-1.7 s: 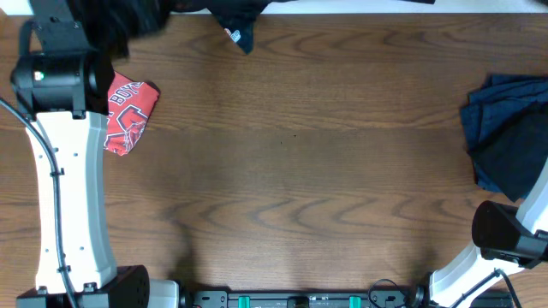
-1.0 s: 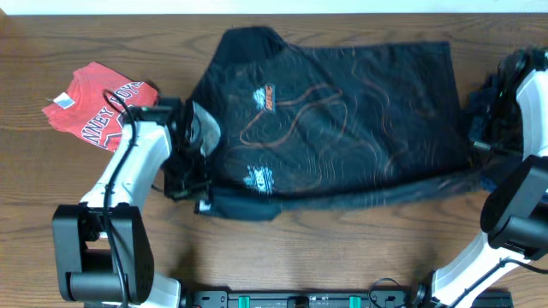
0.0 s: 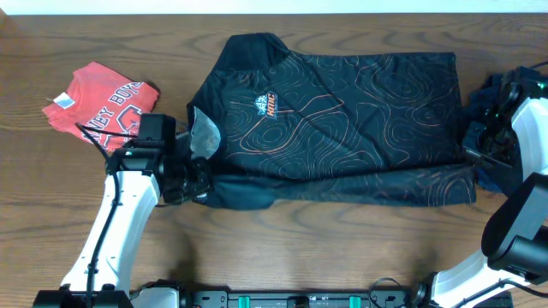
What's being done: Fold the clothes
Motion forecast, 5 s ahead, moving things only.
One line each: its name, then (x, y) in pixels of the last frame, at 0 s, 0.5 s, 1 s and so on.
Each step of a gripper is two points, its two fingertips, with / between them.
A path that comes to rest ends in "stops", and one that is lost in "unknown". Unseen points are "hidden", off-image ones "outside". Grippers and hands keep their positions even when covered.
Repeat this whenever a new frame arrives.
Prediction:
black patterned jersey: (327, 127) (326, 121) (325, 117) (325, 115) (325, 115) (325, 115) (324, 117) (315, 125) (301, 136) stops
robot's left gripper: (210, 183)/(211, 183) (210, 152)/(211, 152) (214, 136)/(214, 136) (202, 130)/(225, 121) (183, 155)/(210, 143) (181, 159)/(208, 147) (190, 157)/(200, 152) (180, 183)/(181, 183) (165, 203)/(168, 201) stops
robot's right gripper: (476, 162)/(476, 162) (477, 140)/(477, 140) (478, 130)/(478, 130) (469, 122)/(482, 128) (460, 138)/(473, 144) (447, 161)/(461, 168) (446, 166)/(459, 172) (446, 174)/(458, 180) (435, 171)/(446, 176) (438, 168)/(440, 169) (441, 181)/(441, 181)

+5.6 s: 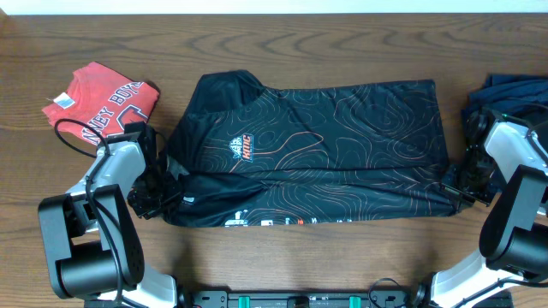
black patterned jersey: (310, 154) (310, 157) (310, 157) (310, 157) (310, 157) (310, 157) (310, 157) (310, 157) (310, 157) (310, 160) (309, 170)
robot's left gripper: (166, 214)/(169, 212) (142, 207)/(177, 186) (158, 135)/(191, 123) (174, 75)/(207, 67) (185, 78)/(216, 73) (215, 79)/(219, 79) (211, 85)/(213, 84) (211, 91)/(213, 90) (211, 92)/(213, 92) (211, 93)/(211, 93) (199, 106)/(200, 105)
robot's right gripper: (460, 210)/(460, 210) (451, 204)/(466, 212) (439, 136)/(470, 152) (422, 124)/(454, 138) (420, 123)/(452, 135) (421, 120)/(452, 132) (429, 70)/(463, 75) (410, 79)/(440, 83) (424, 84)/(424, 84) (428, 88)/(428, 88) (440, 95)/(440, 95)

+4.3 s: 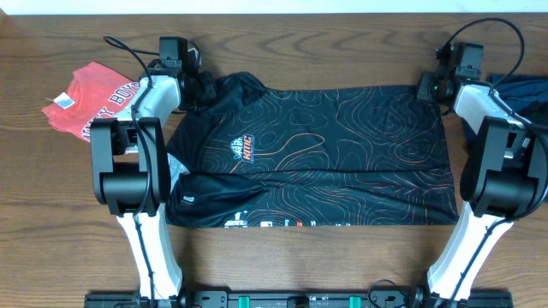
black patterned jersey: (310, 157) (309, 167) (308, 177) (308, 183) (308, 187) stops
robot's left gripper: (211, 93)/(212, 93) (204, 92)/(204, 91) (177, 141)/(178, 141) (173, 166)/(174, 166) (168, 178)/(169, 178) (179, 185)/(188, 181) (193, 168)/(215, 160) (198, 166)/(218, 156) (207, 158)/(214, 155) (210, 154)/(212, 153) (207, 171)/(208, 170)
robot's right gripper: (427, 87)/(427, 87) (433, 94)/(433, 94) (451, 126)/(451, 126) (457, 160)/(457, 160) (462, 171)/(462, 171) stops

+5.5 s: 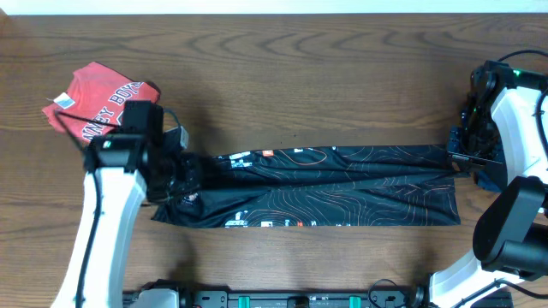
robot's left gripper: (199, 186)/(200, 186) (189, 175)/(190, 175) (191, 173)/(192, 172) (182, 177)/(200, 170) (182, 181)/(200, 173) (175, 164)/(193, 156) (173, 177)/(190, 169) (160, 170)/(179, 161) (154, 167)/(174, 156) (154, 171)/(175, 161) (155, 173)/(175, 162)
robot's right gripper: (464, 171)/(464, 171) (464, 171)/(464, 171) (464, 171)/(464, 171) (457, 173)/(470, 176) (445, 174)/(467, 180) (435, 186)/(458, 194) (434, 185)/(458, 195) (431, 179)/(455, 187) (429, 176)/(451, 185) (430, 176)/(441, 180) (433, 175)/(433, 175)

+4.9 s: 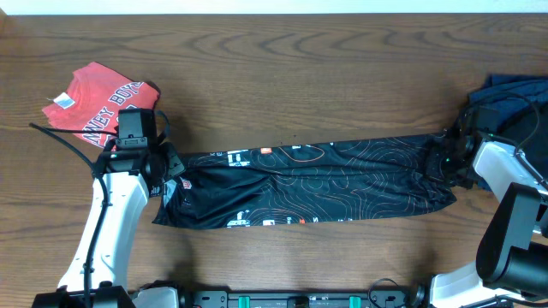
black patterned jersey: (308, 183) (305, 183) (293, 184) (282, 185) stops
robot's left gripper: (154, 172)/(175, 162) (155, 173)/(175, 163) (155, 175)/(175, 165) (155, 176)/(175, 166) (155, 176)/(175, 166) (155, 177)/(176, 166) (155, 177)/(176, 167) (155, 178)/(176, 167) (155, 178)/(176, 167) (155, 178)/(176, 168) (150, 187)/(182, 171)
robot's right gripper: (433, 175)/(433, 175) (446, 170)/(446, 170) (388, 158)/(388, 158) (345, 168)/(345, 168) (321, 176)/(328, 174) (311, 173)/(317, 171) (343, 179)/(354, 176) (352, 185)/(363, 184) (348, 187)/(348, 187) (311, 202)/(317, 199) (337, 146)/(365, 138)

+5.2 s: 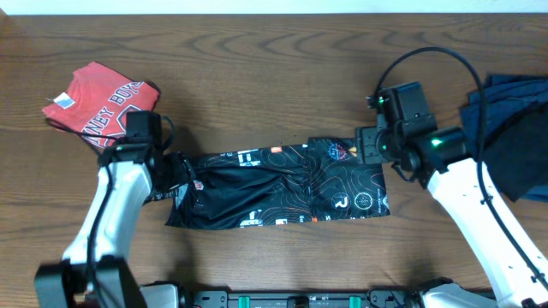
black patterned jersey: (278, 185) (281, 185) (283, 185) (279, 183) (267, 179) (256, 175) (268, 174) (284, 178) (293, 180) stops
robot's left gripper: (155, 189)/(187, 175) (170, 191)/(201, 181) (189, 188)/(216, 177) (201, 189)/(224, 179) (208, 192)/(209, 191) (178, 149)/(179, 148) (251, 140)/(253, 139) (291, 165)/(294, 166) (306, 171)/(309, 172) (307, 173)/(317, 174) (266, 137)/(277, 137)
robot's right gripper: (358, 141)/(387, 138) (362, 141)/(392, 141) (360, 147)/(388, 146) (360, 147)/(388, 146) (360, 147)/(388, 146) (368, 154)/(389, 154) (365, 167)/(383, 166) stops

